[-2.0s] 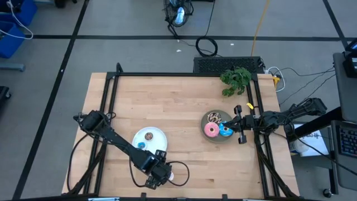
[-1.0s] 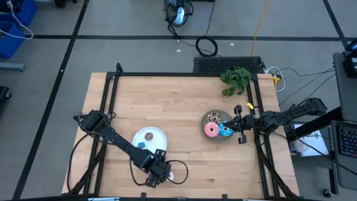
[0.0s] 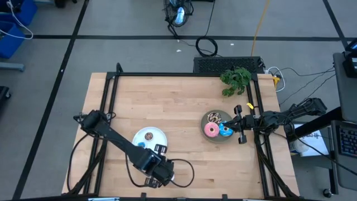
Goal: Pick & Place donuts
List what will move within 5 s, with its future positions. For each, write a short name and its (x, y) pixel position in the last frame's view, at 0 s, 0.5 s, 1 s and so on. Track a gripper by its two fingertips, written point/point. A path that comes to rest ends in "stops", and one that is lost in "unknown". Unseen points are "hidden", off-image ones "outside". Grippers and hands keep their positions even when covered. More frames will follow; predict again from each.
robot's left gripper: (163, 164)/(162, 169) (154, 152)/(154, 158) (153, 142)/(154, 148) (155, 147)/(155, 152) (152, 149)/(152, 156) (154, 145)/(155, 157) (167, 149)/(167, 157) (172, 163)/(172, 164) (179, 166)/(177, 174) (175, 168)/(170, 183) (173, 170)/(169, 184)

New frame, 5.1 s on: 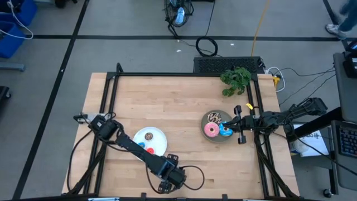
robot's left gripper: (173, 170)/(169, 184) (171, 173)/(168, 182) (170, 169)/(169, 172) (166, 147)/(165, 151) (160, 142)/(160, 145) (159, 144)/(159, 149) (162, 139)/(161, 151) (152, 137)/(151, 140) (139, 118)/(139, 118) (129, 112)/(129, 112) (137, 113)/(137, 113)
robot's right gripper: (223, 124)/(223, 124) (223, 124)/(223, 124) (223, 124)/(223, 124) (223, 124)/(223, 124) (223, 124)/(223, 124) (223, 124)/(223, 124) (223, 124)/(223, 124) (223, 124)/(223, 124) (223, 124)/(223, 124) (222, 121)/(222, 121) (224, 115)/(224, 115)

